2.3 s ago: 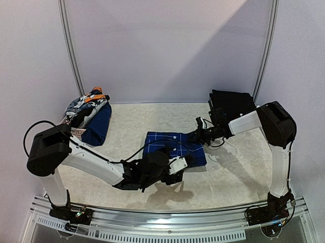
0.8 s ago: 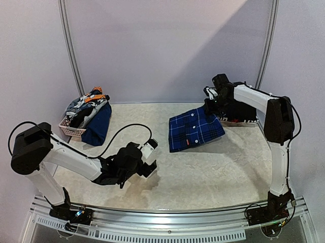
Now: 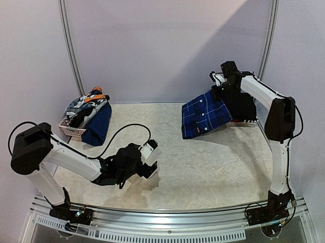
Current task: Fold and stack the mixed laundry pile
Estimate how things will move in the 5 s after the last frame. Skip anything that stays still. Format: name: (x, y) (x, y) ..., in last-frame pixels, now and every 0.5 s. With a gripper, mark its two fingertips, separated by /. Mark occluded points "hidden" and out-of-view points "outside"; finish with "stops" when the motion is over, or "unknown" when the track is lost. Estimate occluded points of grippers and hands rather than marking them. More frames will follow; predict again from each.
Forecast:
folded blue plaid shirt: (205, 115) (208, 108) (213, 100) (218, 94) (222, 88) (227, 92) (231, 96) (234, 96) (236, 96) (237, 96) (238, 101)
robot's left gripper: (140, 147)/(156, 162) (141, 148)/(157, 162) (141, 148)/(157, 163) (142, 148)/(157, 163) (143, 149)/(158, 164) (143, 149)/(158, 164) (146, 149)/(161, 163) (148, 149)/(163, 164) (152, 149)/(167, 164) stops
robot's right gripper: (213, 97)/(213, 97) (214, 89)/(215, 89) (216, 82)/(217, 82) (223, 77)/(223, 77) (225, 68)/(226, 68) (233, 75)/(234, 75) (242, 82)/(243, 82) (245, 85)/(246, 85) (247, 84)/(247, 84) (249, 85)/(251, 84) (245, 79)/(257, 78)

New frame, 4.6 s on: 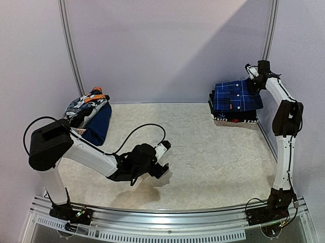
robot's left gripper: (153, 149)/(167, 164) (152, 150)/(167, 165) (152, 149)/(167, 164) (148, 150)/(163, 165) (149, 151)/(164, 165) (149, 151)/(164, 165) (148, 149)/(163, 164) (147, 150)/(163, 164) (147, 150)/(163, 164) (147, 149)/(163, 164) (144, 144)/(160, 159)
robot's right gripper: (249, 84)/(252, 83) (245, 79)/(258, 78) (246, 83)/(259, 87) (245, 110)/(258, 113) (243, 125)/(253, 128) (244, 123)/(252, 125) (247, 114)/(254, 115) (251, 108)/(258, 109) (250, 116)/(258, 118) (245, 116)/(256, 118) (227, 111)/(241, 113)

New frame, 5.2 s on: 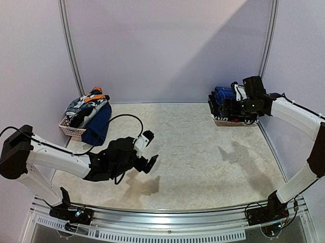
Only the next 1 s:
robot's left gripper: (140, 141)/(157, 156) (125, 129)/(144, 141) (98, 121)/(118, 126)
robot's right gripper: (218, 110)/(235, 111) (218, 118)/(233, 119) (228, 124)/(243, 126)

